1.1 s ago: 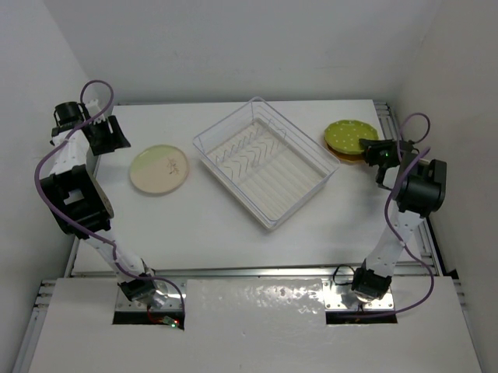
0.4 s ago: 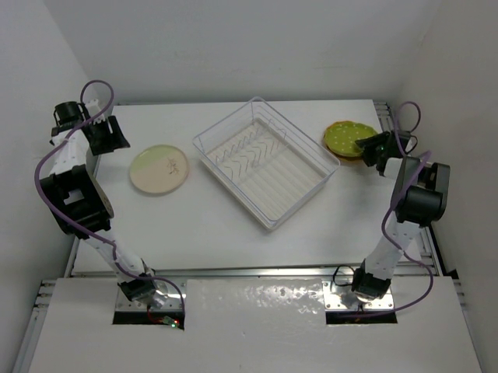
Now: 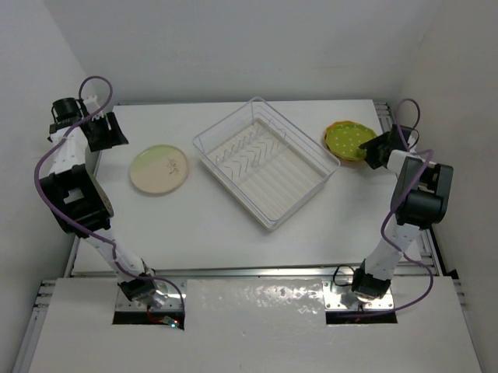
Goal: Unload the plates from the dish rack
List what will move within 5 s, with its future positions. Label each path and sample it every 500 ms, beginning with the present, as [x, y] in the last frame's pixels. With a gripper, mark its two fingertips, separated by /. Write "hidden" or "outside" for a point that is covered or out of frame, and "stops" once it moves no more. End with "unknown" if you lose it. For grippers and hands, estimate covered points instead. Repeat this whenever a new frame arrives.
robot's left gripper: [113, 145]/[126, 142] [114, 147]/[127, 144] [115, 147]/[128, 144] [115, 147]/[128, 144] [116, 146]/[129, 143] [115, 149]/[128, 147] [109, 150]/[124, 152] [116, 165]/[131, 167] stops
robot's right gripper: [361, 147]/[366, 157] [365, 151]/[367, 155] [361, 152]/[362, 154] [358, 138]/[365, 157] [359, 145]/[370, 166] [363, 145]/[381, 163] [367, 162]/[392, 173] [366, 167]/[390, 178] [374, 149]/[382, 158] [370, 148]/[375, 156] [368, 153]/[369, 154]

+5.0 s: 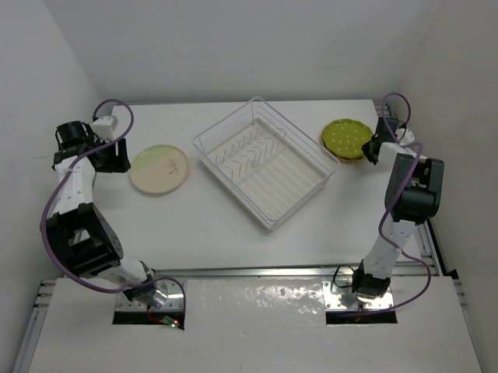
robot's right gripper: [369, 153]/[369, 153] [365, 155]/[365, 155] [365, 156]/[365, 156] [364, 147]/[368, 154] [367, 150]/[369, 153] [369, 153]/[369, 153] [370, 152]/[371, 154] [373, 141]/[383, 150] [376, 159]/[397, 173] [389, 177]/[415, 194] [391, 183]/[417, 200]

